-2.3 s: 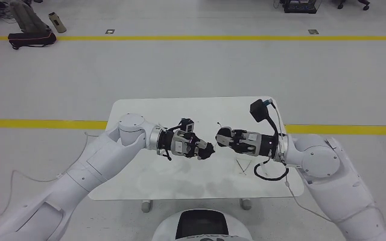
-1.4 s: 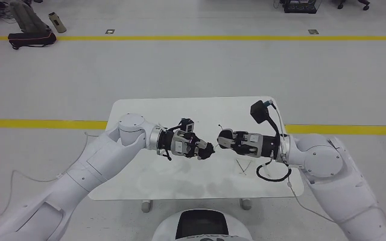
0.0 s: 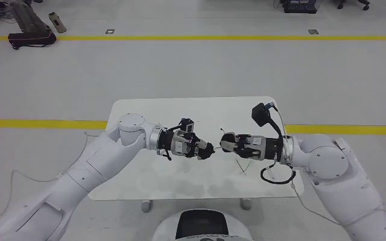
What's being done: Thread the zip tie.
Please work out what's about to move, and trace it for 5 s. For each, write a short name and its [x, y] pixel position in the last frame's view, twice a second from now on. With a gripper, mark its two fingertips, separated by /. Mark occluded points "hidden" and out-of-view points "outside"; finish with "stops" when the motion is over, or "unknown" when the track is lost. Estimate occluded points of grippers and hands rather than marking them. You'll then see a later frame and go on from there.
black zip tie: [224, 141] [225, 142] [223, 142] [221, 143] [220, 144] [216, 143] [213, 143] [213, 138] [213, 130] [213, 122] [214, 121]
black zip tie: [210, 150] [210, 150] [210, 150] [210, 150] [210, 150] [210, 150] [210, 150] [211, 146] [212, 138] [214, 131] [215, 128]
robot's left gripper: [213, 151]/[213, 150] [213, 151]/[213, 150] [213, 151]/[213, 150] [213, 151]/[213, 150] [213, 151]/[213, 150] [213, 151]/[213, 150] [213, 151]/[213, 150] [212, 140]/[212, 140] [213, 134]/[213, 134] [217, 131]/[217, 130] [218, 129]/[218, 129]
robot's right gripper: [219, 144]/[219, 144] [220, 145]/[221, 144] [220, 144]/[220, 143] [216, 144]/[216, 144] [214, 146]/[214, 146] [218, 149]/[221, 139] [234, 147]/[237, 133] [264, 131]/[242, 136] [266, 129]/[237, 140] [259, 124]/[228, 140] [257, 120]/[225, 139]

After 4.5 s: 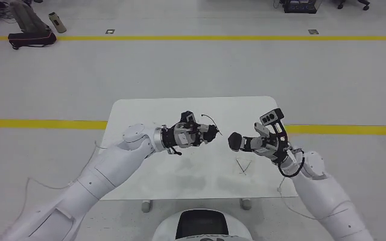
robot's right gripper: [259, 124]/[228, 140] [257, 120]/[225, 139] [257, 116]/[224, 135] [235, 121]/[223, 129] [226, 121]/[221, 126] [223, 120]/[220, 124] [222, 122]/[220, 123] [221, 123]/[220, 123] [220, 124]/[220, 124] [230, 118]/[218, 128] [222, 123]/[221, 124]

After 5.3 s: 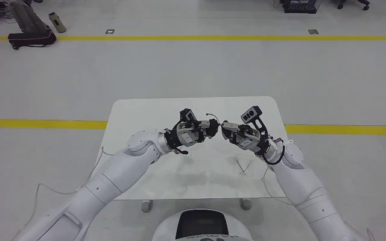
black zip tie: [218, 122] [220, 124] [220, 126] [220, 129] [220, 131] [219, 133] [218, 135] [218, 136] [217, 136] [217, 135] [210, 126]
black zip tie: [215, 125] [215, 125] [215, 125] [215, 125] [215, 125] [215, 125] [215, 125] [215, 125] [216, 125] [215, 124] [208, 117]
robot's left gripper: [218, 124]/[218, 124] [218, 124]/[218, 124] [218, 124]/[218, 124] [218, 124]/[218, 124] [218, 124]/[218, 124] [218, 124]/[218, 124] [218, 124]/[218, 124] [218, 124]/[218, 124] [218, 124]/[218, 124] [218, 123]/[218, 123] [210, 116]/[209, 116]
robot's right gripper: [222, 124]/[221, 124] [222, 126]/[221, 126] [222, 129]/[222, 129] [221, 132]/[221, 132] [221, 135]/[221, 135] [220, 138]/[220, 138] [217, 139]/[217, 139] [216, 140]/[216, 140] [221, 137]/[221, 137] [236, 124]/[222, 139] [248, 121]/[232, 133]

